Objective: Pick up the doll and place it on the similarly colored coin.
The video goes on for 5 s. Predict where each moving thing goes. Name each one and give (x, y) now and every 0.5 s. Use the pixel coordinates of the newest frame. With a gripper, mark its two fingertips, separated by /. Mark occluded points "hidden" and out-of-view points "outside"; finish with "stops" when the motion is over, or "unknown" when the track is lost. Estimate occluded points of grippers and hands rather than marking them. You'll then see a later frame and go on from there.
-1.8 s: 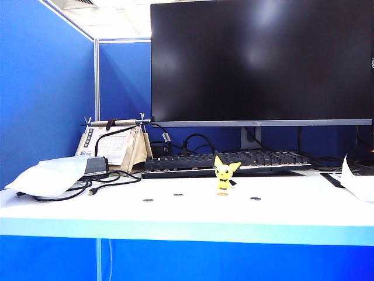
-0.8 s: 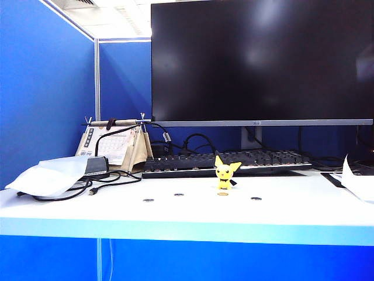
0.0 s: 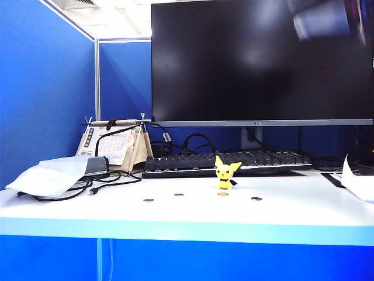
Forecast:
yellow Pichu doll: (226, 173) (226, 173) (226, 173) (226, 173) (226, 173) (226, 173) (226, 173) (226, 171) (225, 164) (221, 160) (220, 151)
robot's right gripper: (291, 8)/(299, 31) (255, 91)/(267, 111) (225, 132)/(244, 137) (217, 162)/(235, 166) (214, 175)/(230, 177) (217, 170)/(226, 171) (218, 170)/(225, 171) (219, 170)/(225, 171) (218, 152)/(224, 153) (215, 157)/(220, 160) (213, 148)/(218, 150)

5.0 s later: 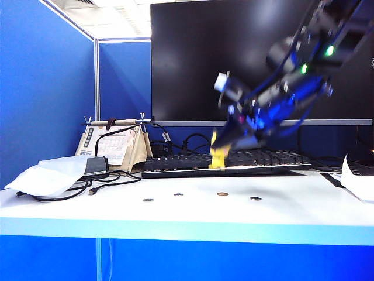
yellow Pichu doll: (220, 152) (226, 114) (228, 146) (227, 164) (226, 175) (223, 173) (223, 177) (223, 178) (224, 180) (227, 184) (227, 184)
gold coin: (223, 194) (223, 194) (223, 194) (223, 194) (222, 194) (222, 194) (221, 194) (220, 194) (219, 194) (214, 194) (214, 194)
robot's right gripper: (213, 149)/(218, 151) (219, 105)/(225, 107) (221, 145)/(229, 144) (220, 166)/(228, 165) (219, 173)/(226, 172) (216, 171)/(223, 170) (215, 174)/(222, 174) (215, 180)/(226, 179) (213, 181)/(228, 180) (210, 177)/(235, 175) (207, 161)/(229, 162)

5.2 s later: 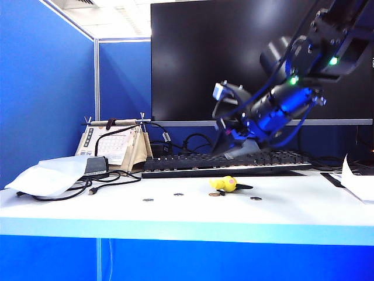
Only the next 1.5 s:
robot's right gripper: (211, 155)/(226, 156) (229, 98)/(240, 101) (302, 91)/(316, 95) outside

